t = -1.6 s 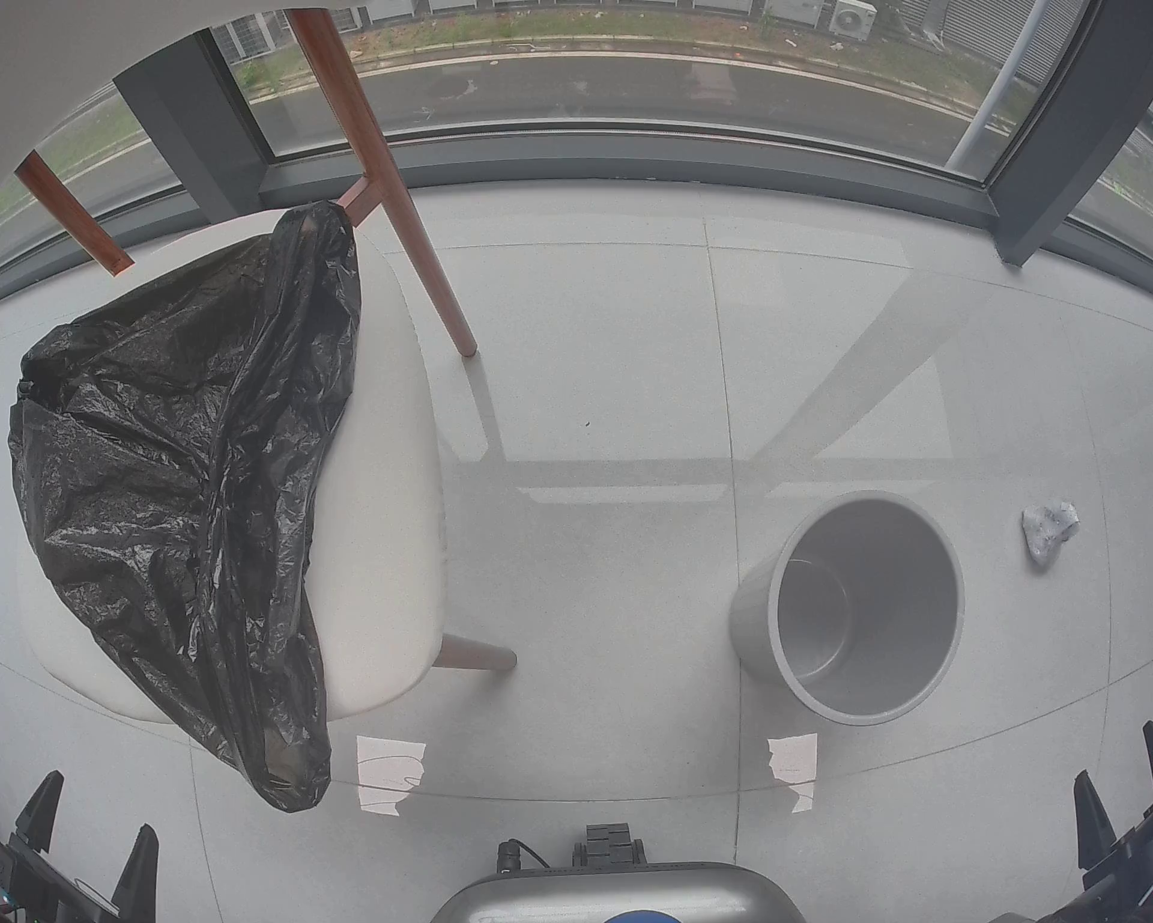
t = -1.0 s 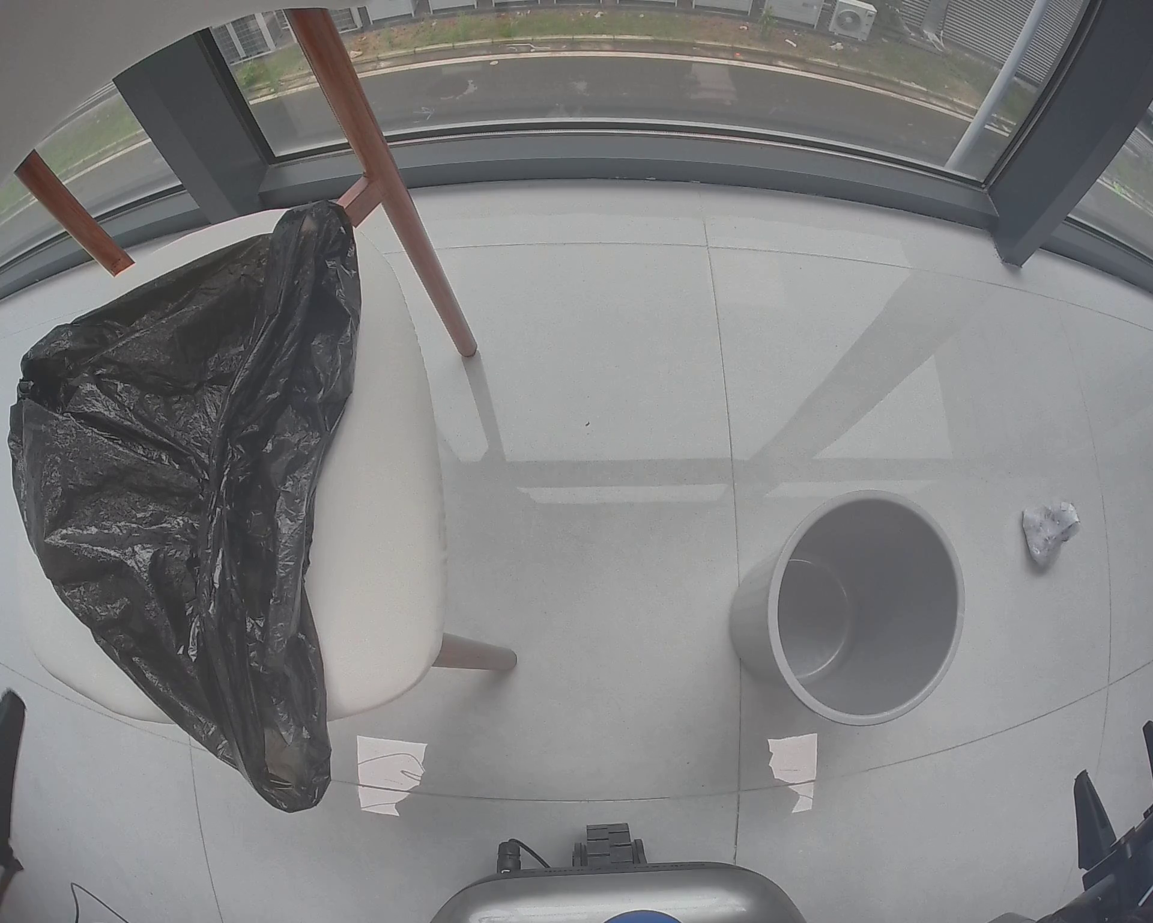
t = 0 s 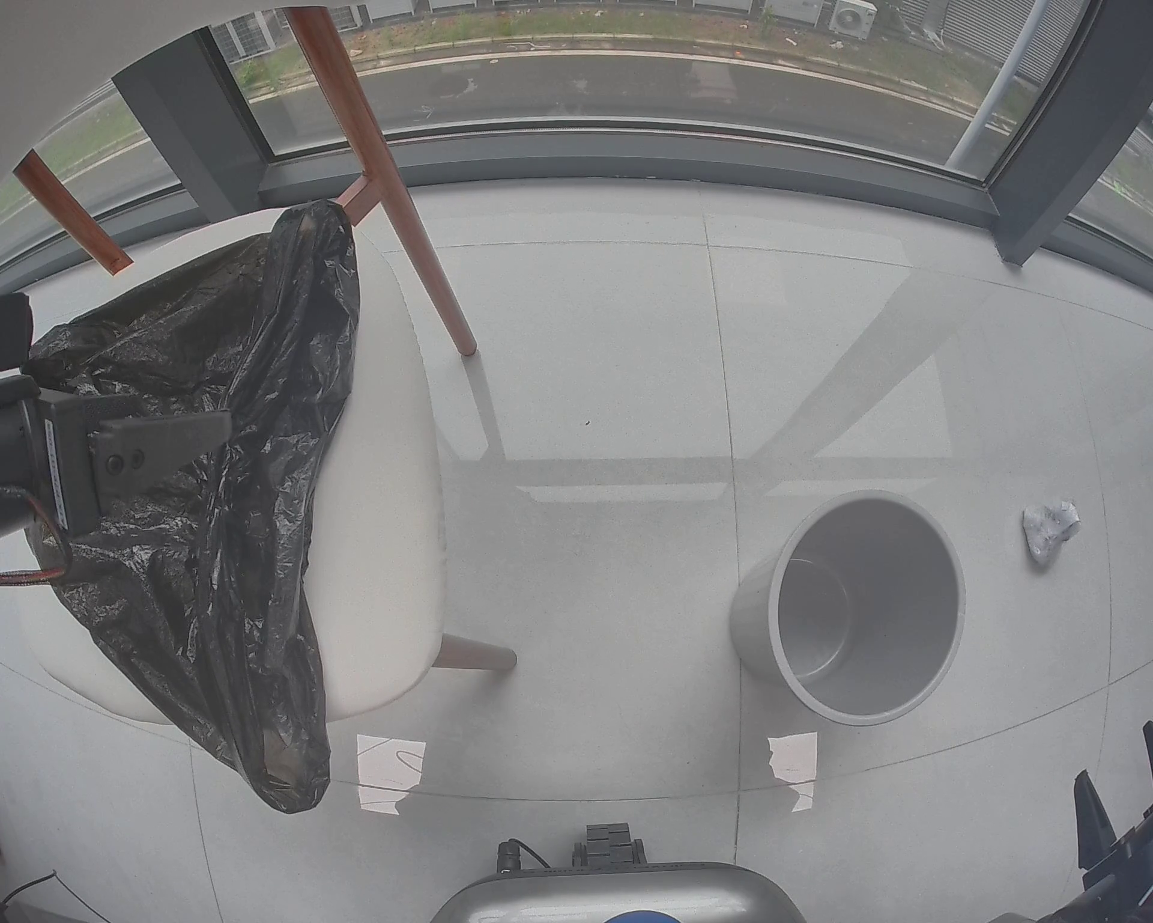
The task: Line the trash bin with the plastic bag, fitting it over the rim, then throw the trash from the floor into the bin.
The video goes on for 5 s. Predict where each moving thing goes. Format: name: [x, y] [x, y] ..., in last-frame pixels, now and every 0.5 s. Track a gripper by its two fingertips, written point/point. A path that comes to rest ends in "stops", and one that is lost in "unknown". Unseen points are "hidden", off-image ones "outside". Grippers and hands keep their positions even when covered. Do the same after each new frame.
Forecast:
black plastic bag: [198, 487] [198, 487] [198, 487] [198, 487] [200, 487] [273, 441] [335, 415] [328, 431] [320, 434] [314, 437] [350, 447]
gray trash bin: [850, 608] [850, 608] [850, 608] [850, 608] [850, 608] [850, 608] [850, 608] [842, 609] [802, 614] [757, 619] [655, 627]
robot's left gripper: [129, 405]/[220, 421] [164, 435]/[265, 469] [172, 447]/[277, 485] [190, 454]/[252, 475] [223, 467]/[228, 469] [299, 350]/[304, 349] [349, 329]/[354, 328] [344, 366]/[350, 366] [345, 365]/[351, 365] [350, 369]/[356, 369] [364, 382]/[370, 382]

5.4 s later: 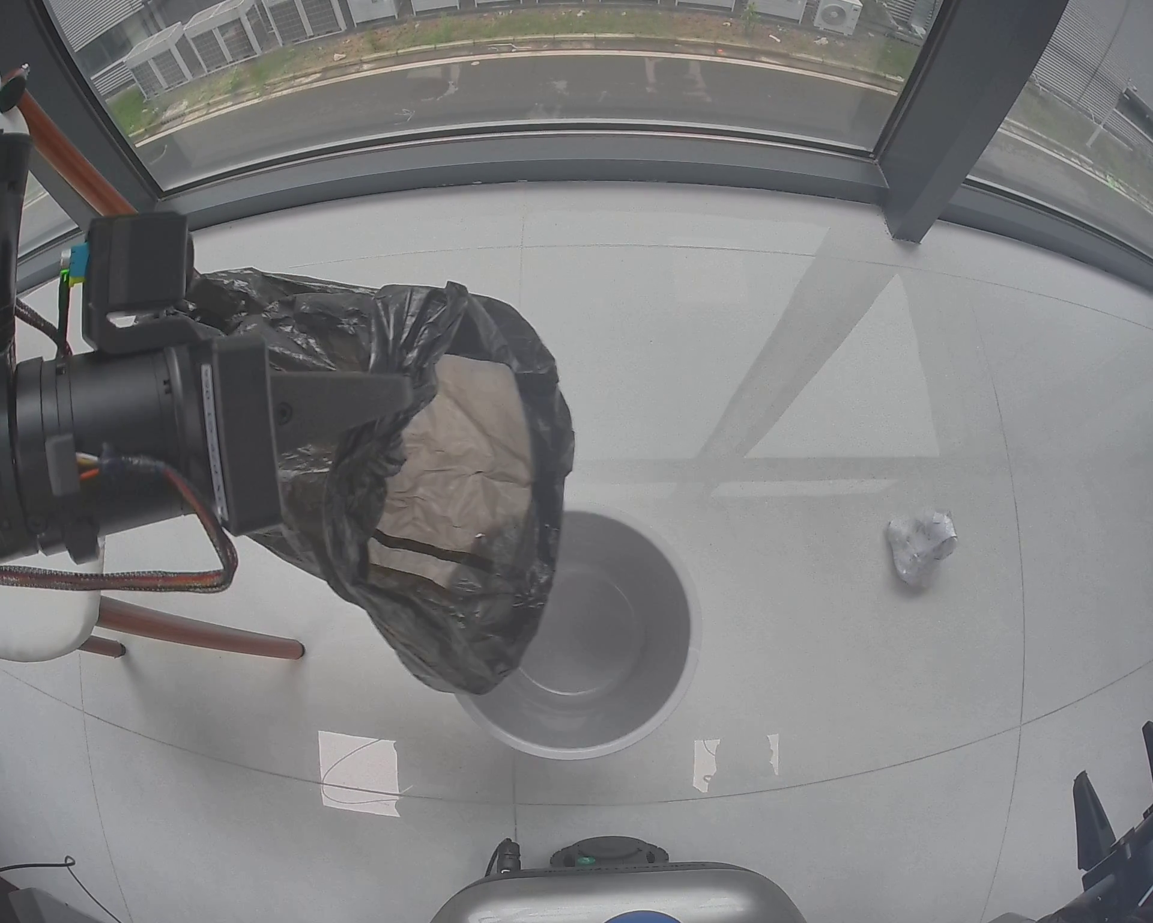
black plastic bag: [400, 452] [529, 394] [563, 381] [574, 380] [578, 372] [574, 356] [566, 361] [561, 371] [662, 440] [755, 493] [766, 534]
gray trash bin: [573, 631] [553, 639] stops
robot's left gripper: [394, 383]/[400, 383] [536, 277]/[545, 276] [679, 234]/[690, 232] [787, 211]/[798, 209] [813, 194]/[824, 192] [816, 173]/[827, 171] [815, 181]/[826, 178] [793, 183]/[804, 181] [709, 352]/[718, 351] [680, 285]/[688, 281] [662, 305]/[671, 300]
robot's right gripper: [1082, 777]/[1145, 731] [1083, 776]/[1145, 731] [1149, 705]/outside [1011, 625]/[1044, 586] [847, 507]/[891, 514] [765, 496]/[811, 507] [724, 453]/[765, 482] [716, 475]/[719, 477] [787, 494]/[789, 495] [898, 611]/[898, 612] [912, 694]/[910, 693]

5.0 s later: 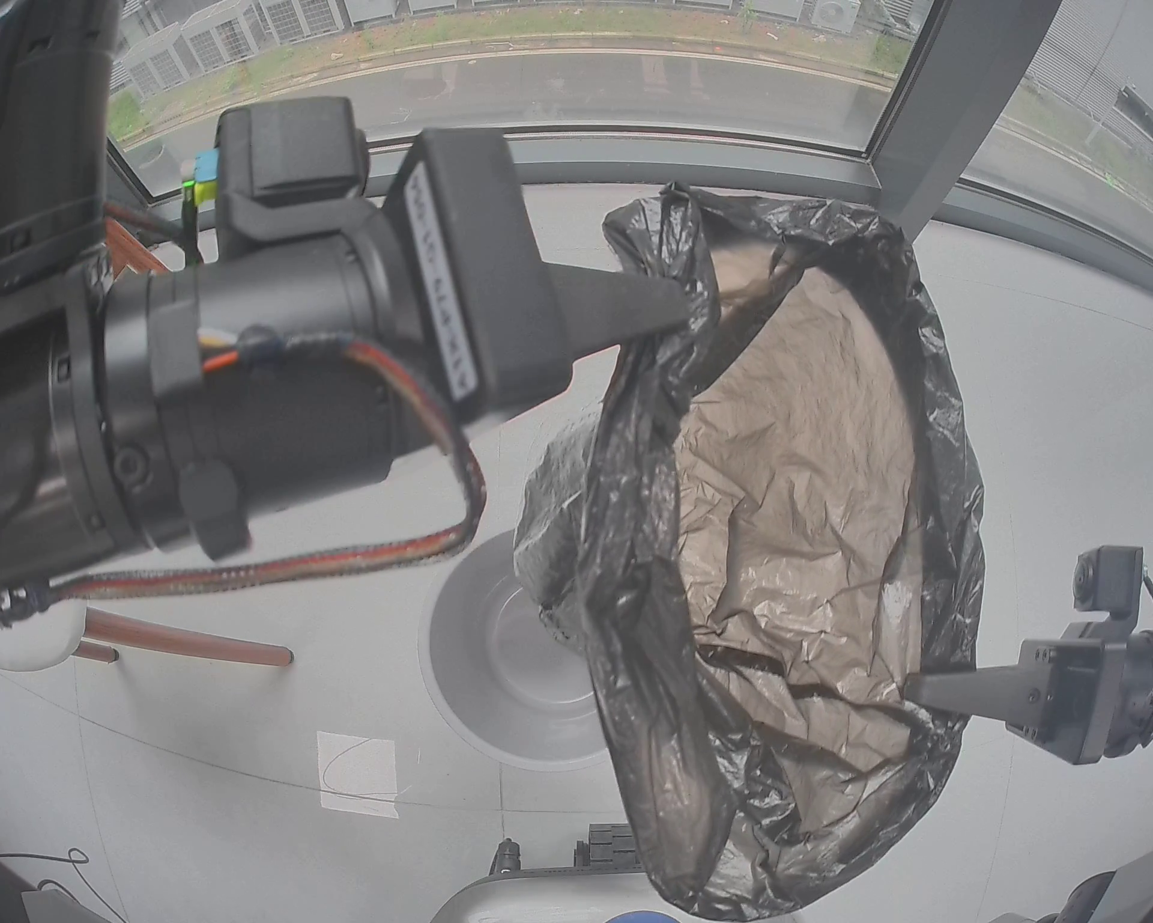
black plastic bag: [766, 534] [739, 640] [640, 656] [589, 657] [584, 650] [584, 625] [571, 603] [569, 605] [568, 608] [571, 628] [571, 652]
robot's left gripper: [662, 305]/[671, 300] [618, 530]/[626, 528] [461, 635]/[467, 636] [388, 667]/[393, 667] [395, 651]/[400, 651] [400, 630]/[404, 630] [392, 595]/[396, 594] [386, 576]/[391, 575] [379, 589]/[383, 588] [394, 628]/[398, 627] [394, 653]/[399, 652]
robot's right gripper: [912, 694]/[910, 693] [865, 762]/[864, 760] [790, 700]/[791, 698] [741, 684]/[743, 683] [730, 663]/[732, 662] [721, 619]/[723, 619] [699, 594]/[701, 594] [700, 580]/[701, 580] [702, 594]/[704, 595] [707, 634]/[709, 634] [712, 667]/[713, 667]

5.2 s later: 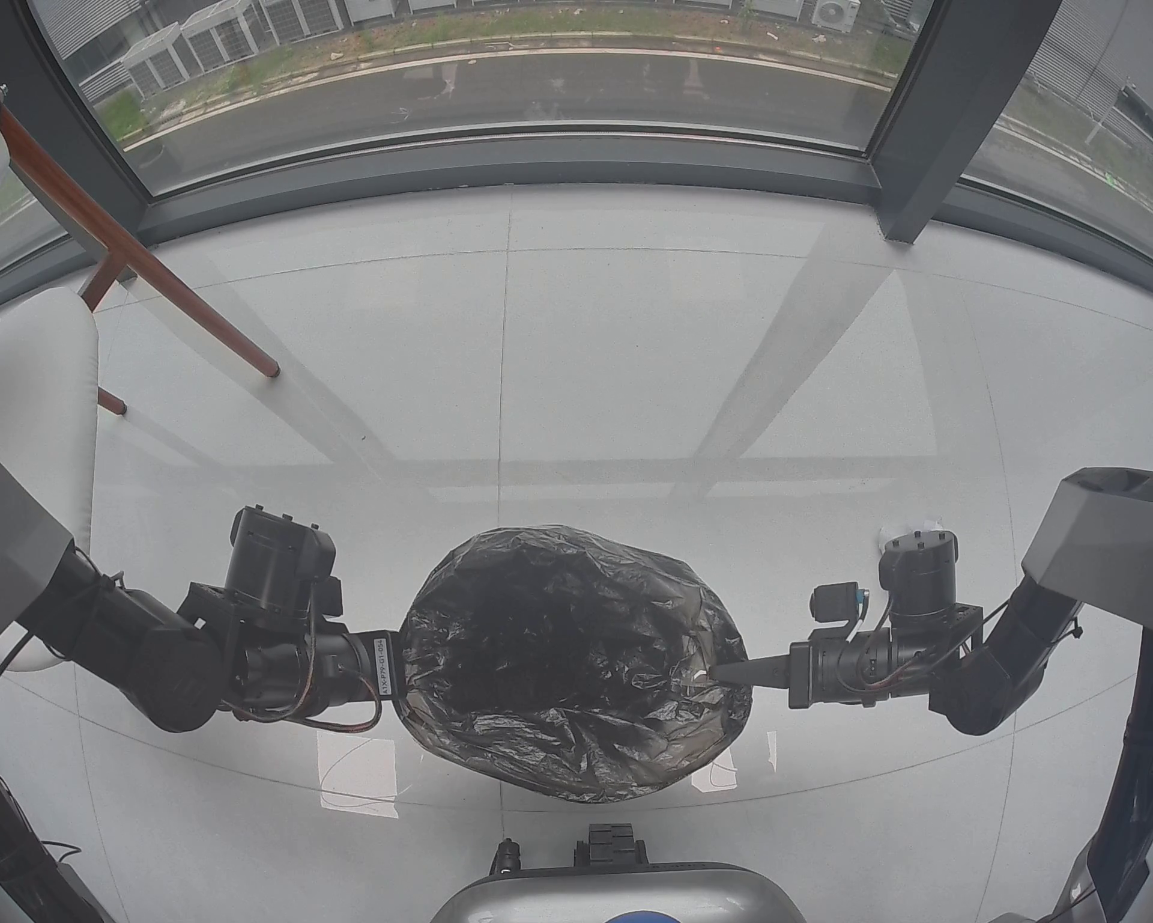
black plastic bag: [571, 662] [569, 662] [568, 677] [568, 695] [552, 699] [546, 710] [547, 708] [561, 698] stops
gray trash bin: [546, 658] [546, 666] [550, 683] [551, 697] [547, 698] [547, 705] [548, 704] [558, 699] stops
robot's left gripper: [393, 666]/[397, 666] [395, 651]/[400, 651] [387, 699]/[391, 699] [380, 722]/[385, 722] [383, 722]/[387, 722] [387, 758]/[392, 759] [368, 795]/[378, 796] [332, 787]/[427, 799] [366, 719]/[460, 714] [381, 706]/[477, 713] [397, 696]/[492, 708]
robot's right gripper: [712, 676]/[714, 676] [708, 654]/[710, 654] [711, 683]/[713, 683] [707, 679]/[709, 679] [698, 716]/[724, 709] [712, 727]/[742, 715] [715, 725]/[745, 711] [738, 743]/[769, 729] [747, 690]/[778, 674] [766, 630]/[798, 621] [799, 596]/[829, 590]

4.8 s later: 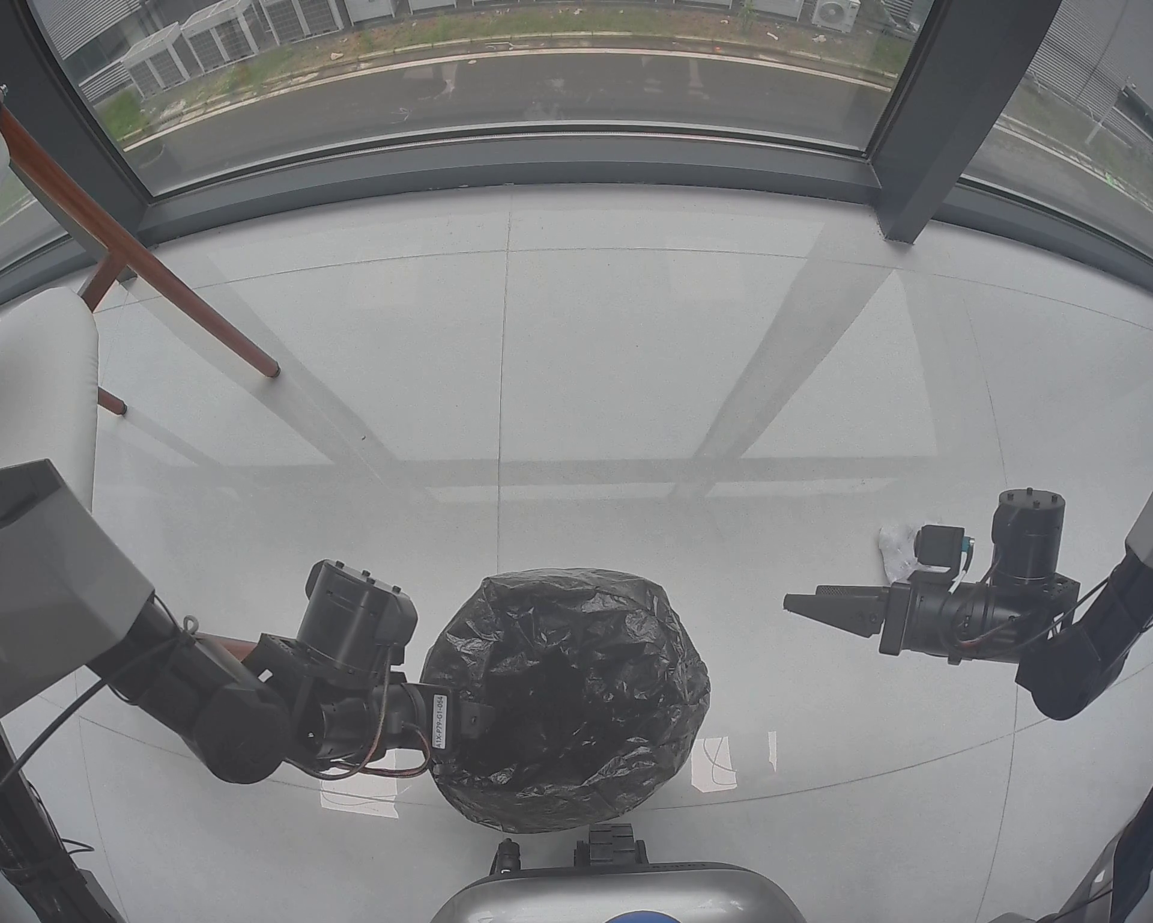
black plastic bag: [564, 696] [568, 697] [562, 694] [550, 640] [534, 605] [516, 615] stops
gray trash bin: [560, 698] [565, 699] [559, 694] [547, 641] [531, 606] [512, 617] stops
robot's left gripper: [388, 700]/[484, 711] [417, 697]/[475, 705] [431, 684]/[443, 685] [420, 631]/[431, 630] [414, 593]/[425, 592] [391, 619]/[402, 618] [398, 619]/[408, 617] [360, 635]/[448, 625] [359, 604]/[450, 592] [337, 583]/[432, 570] [320, 582]/[415, 569]
robot's right gripper: [787, 606]/[818, 598] [815, 583]/[842, 577] [822, 584]/[849, 578] [818, 597]/[845, 589] [811, 603]/[839, 594] [811, 604]/[839, 595] [813, 609]/[840, 599] [814, 610]/[841, 600] [829, 608]/[857, 604] [720, 699]/[752, 675] [633, 689]/[676, 673]

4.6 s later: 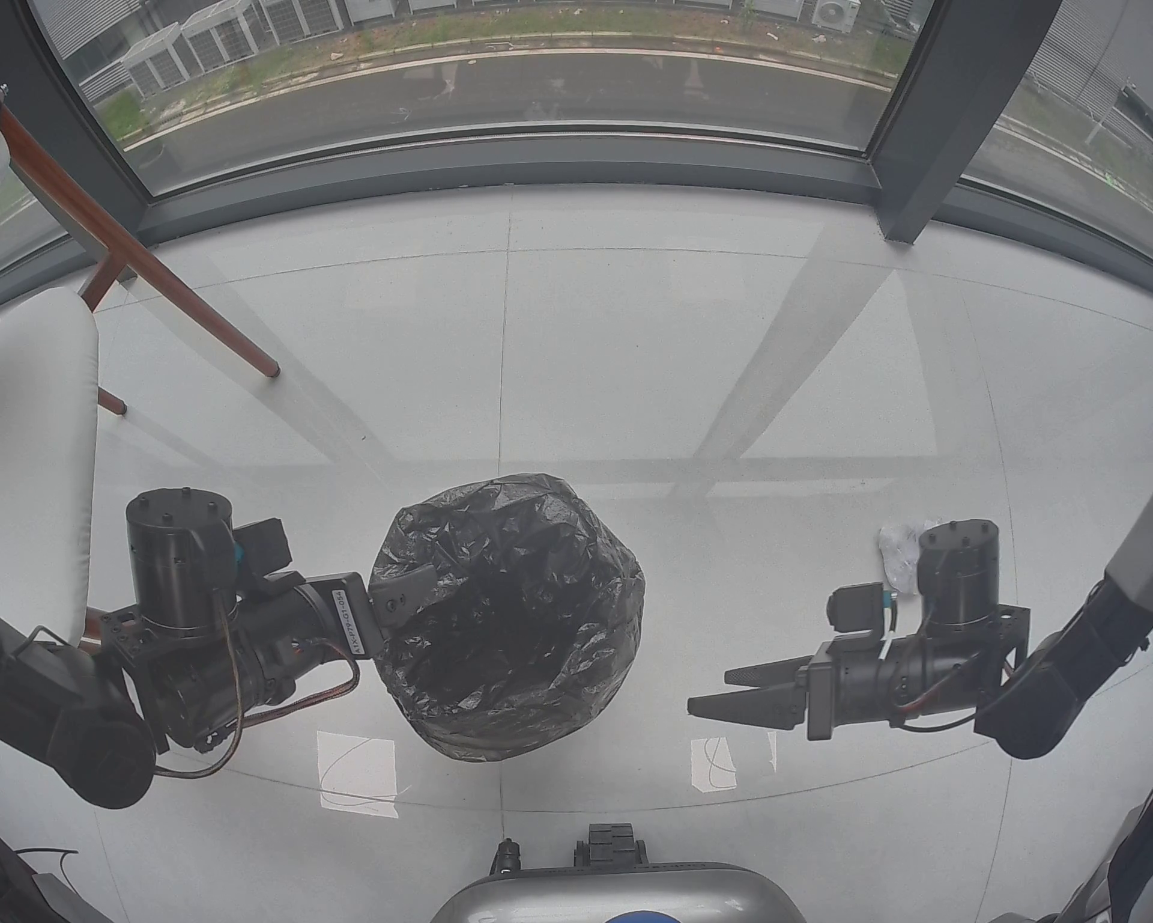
robot's left gripper: [331, 584]/[425, 571] [320, 582]/[414, 568] [320, 584]/[414, 570] [319, 583]/[412, 569] [318, 583]/[412, 569] [318, 579]/[412, 564] [318, 578]/[412, 563] [318, 582]/[412, 567] [317, 590]/[410, 577] [316, 619]/[411, 611] [305, 666]/[399, 664]
robot's right gripper: [694, 708]/[729, 682] [623, 676]/[668, 664] [604, 651]/[651, 649] [614, 655]/[661, 654] [618, 633]/[665, 631] [632, 666]/[679, 666] [602, 674]/[650, 674] [615, 683]/[667, 687] [753, 614]/[800, 622] [929, 554]/[973, 548] [935, 540]/[980, 532]

